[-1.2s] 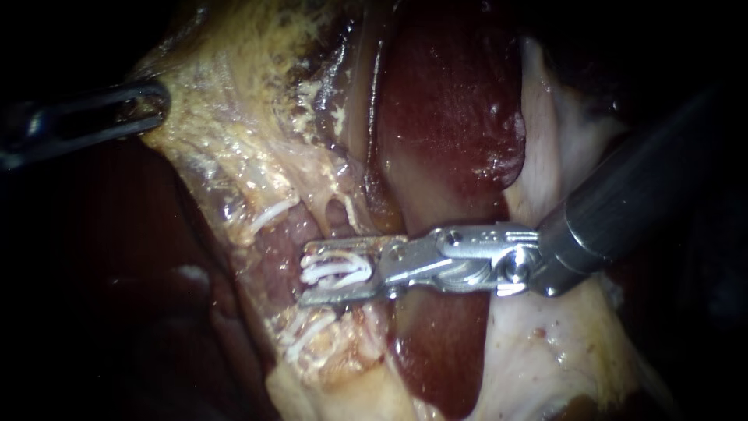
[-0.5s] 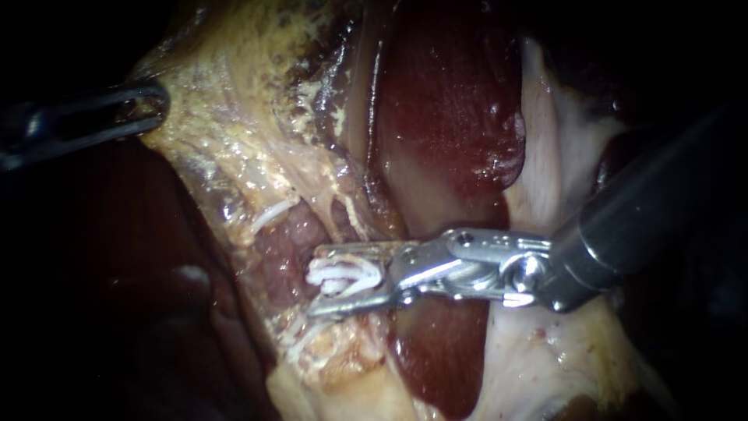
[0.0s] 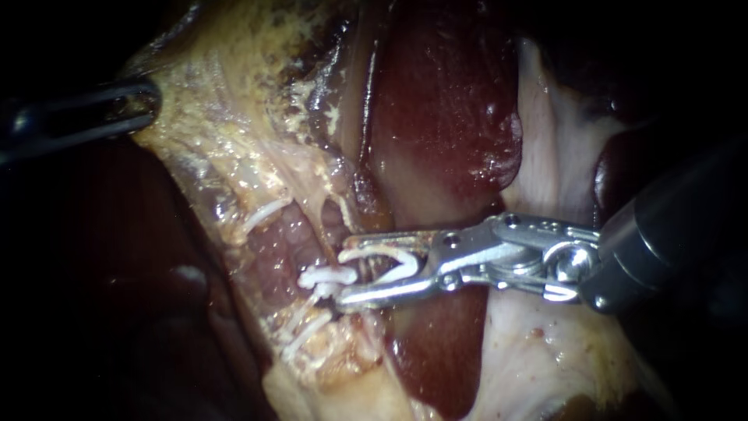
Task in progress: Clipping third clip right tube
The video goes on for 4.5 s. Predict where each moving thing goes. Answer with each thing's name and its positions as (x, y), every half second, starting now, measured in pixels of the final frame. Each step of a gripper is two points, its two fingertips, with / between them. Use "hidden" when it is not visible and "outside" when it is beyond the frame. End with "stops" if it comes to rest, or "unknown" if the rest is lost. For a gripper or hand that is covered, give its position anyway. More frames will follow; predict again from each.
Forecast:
white surgical clip: (385, 268) (367, 259) (353, 252) (355, 250) (351, 251) (334, 259) (326, 266) (318, 272) (315, 259) (312, 254)
right gripper: (346, 243)/(335, 303) (330, 237)/(319, 291) (318, 231)/(306, 281) (323, 229)/(306, 278) (321, 230)/(303, 279) (304, 238)/(290, 290) (290, 250)/(281, 296) (277, 261)/(272, 303) (274, 244)/(268, 284) (270, 239)/(265, 277)

